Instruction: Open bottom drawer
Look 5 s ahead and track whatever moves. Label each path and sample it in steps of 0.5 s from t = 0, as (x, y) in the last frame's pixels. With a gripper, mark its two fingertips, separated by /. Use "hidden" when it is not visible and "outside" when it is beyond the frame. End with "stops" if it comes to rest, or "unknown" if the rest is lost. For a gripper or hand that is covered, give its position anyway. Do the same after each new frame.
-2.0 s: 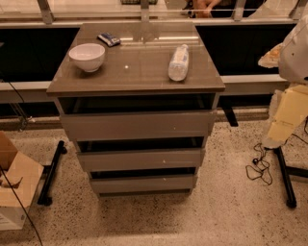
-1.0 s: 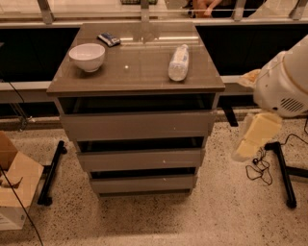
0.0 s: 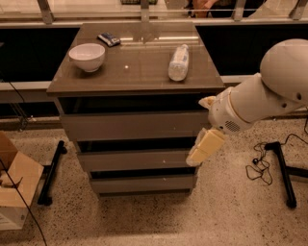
robot gripper: (191, 163)/(200, 102) (181, 168)/(195, 109) (168, 180)/(187, 127) (167, 186)/(185, 138) (168, 192)/(184, 148) (163, 198)/(180, 156) (162, 202)/(180, 164) (167, 204)/(186, 169) (171, 202)/(191, 174) (166, 202)/(186, 175) (160, 203)/(180, 175)

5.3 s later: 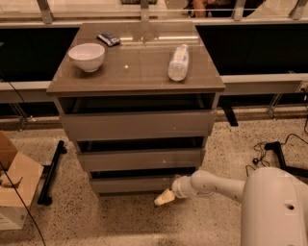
gray cabinet drawer: (143, 182) (143, 182) (143, 182) (143, 182) (143, 184) (142, 185) (142, 185) (142, 185) (142, 187) (142, 190) (142, 192)
robot gripper: (156, 203)/(177, 176) (151, 200)/(171, 174) (148, 197)/(167, 172) (151, 190)/(161, 178) (153, 187)/(160, 180) (154, 187)/(160, 181) (149, 192)/(162, 177) (152, 198)/(165, 175) (157, 199)/(167, 180) (164, 199)/(169, 188) (166, 201)/(169, 193)

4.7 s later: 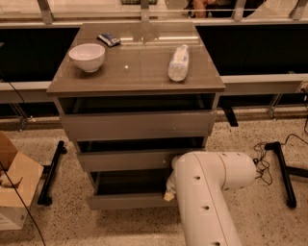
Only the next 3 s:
gray cabinet drawer: (142, 191) (142, 192) (142, 194) (142, 194) (142, 197) (142, 202) (141, 207)
robot gripper: (166, 199)/(169, 191) (166, 202)/(169, 193) (166, 204)/(169, 196) (165, 218)/(170, 192) (167, 225)/(172, 199) (170, 230)/(174, 212) (174, 234)/(176, 224)

